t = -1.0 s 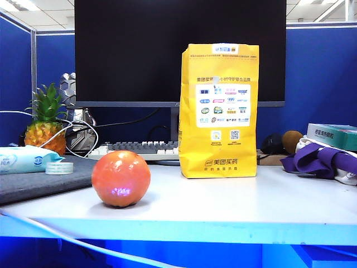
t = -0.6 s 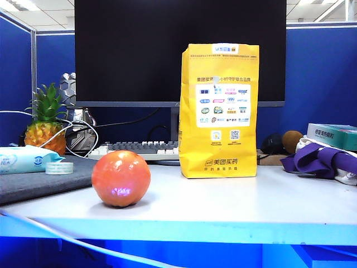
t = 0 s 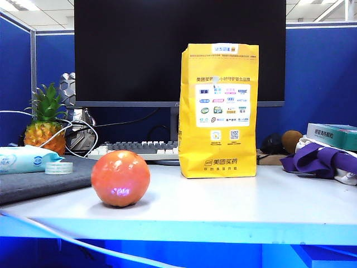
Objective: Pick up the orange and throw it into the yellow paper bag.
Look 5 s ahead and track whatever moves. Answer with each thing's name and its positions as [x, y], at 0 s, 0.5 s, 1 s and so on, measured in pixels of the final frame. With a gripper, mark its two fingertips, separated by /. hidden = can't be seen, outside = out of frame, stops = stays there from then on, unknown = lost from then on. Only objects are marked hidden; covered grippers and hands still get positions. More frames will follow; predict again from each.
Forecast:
orange round fruit: [121, 179] [121, 179] [121, 179] [121, 179] [121, 179] [121, 179] [127, 178] [143, 110] [159, 42] hidden hidden
robot's left gripper: outside outside [40, 94]/[71, 78] [74, 93]/[93, 85] [90, 120]/[111, 122] [110, 150]/[131, 155] [111, 171]/[132, 180] [130, 157]/[147, 163] [146, 22]/[166, 19] outside outside
robot's right gripper: outside outside [352, 24]/outside [245, 67]/[257, 82] [223, 68]/[238, 92] [225, 71]/[240, 95] [226, 75]/[241, 98] [226, 76]/[242, 98] [229, 78]/[245, 95] outside/[245, 3] outside

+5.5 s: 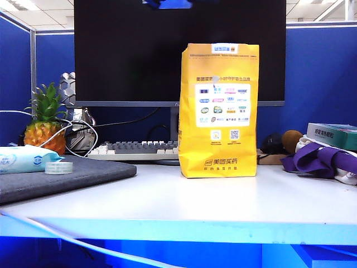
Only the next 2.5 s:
robot's left gripper: [191, 6]/[216, 1] outside outside outside outside outside
robot's right gripper: outside outside outside outside [354, 38]/outside [356, 73]/outside

